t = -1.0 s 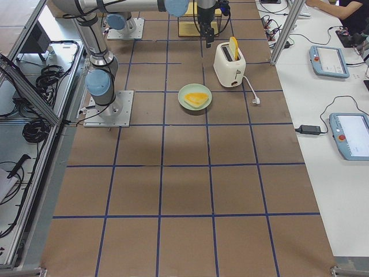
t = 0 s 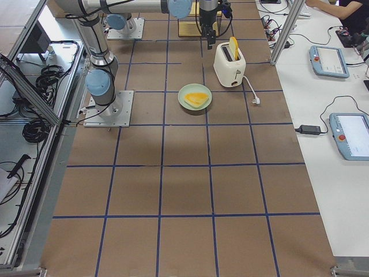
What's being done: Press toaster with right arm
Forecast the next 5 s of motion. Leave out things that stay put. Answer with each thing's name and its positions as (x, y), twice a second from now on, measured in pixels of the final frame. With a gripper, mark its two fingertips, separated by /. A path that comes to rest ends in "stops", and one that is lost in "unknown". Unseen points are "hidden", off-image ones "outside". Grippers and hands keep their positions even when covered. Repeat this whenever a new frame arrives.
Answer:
black robot gripper: (209, 50)/(211, 50) (213, 51)/(215, 51) (225, 54)/(227, 54) (233, 58)/(235, 58) (236, 63)/(238, 63) (240, 68)/(241, 68) (239, 70)/(241, 70) (238, 71)/(240, 71) (238, 73)/(240, 73) (238, 76)/(239, 76) (238, 77)/(239, 77)

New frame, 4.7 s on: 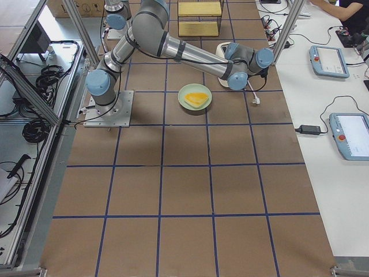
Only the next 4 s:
black robot gripper: (238, 77)/(239, 77) (238, 78)/(239, 78) (239, 78)/(240, 78) (242, 76)/(244, 76) (239, 62)/(240, 62) (227, 57)/(229, 57) (215, 53)/(216, 53) (206, 52)/(208, 52) (206, 52)/(208, 52)

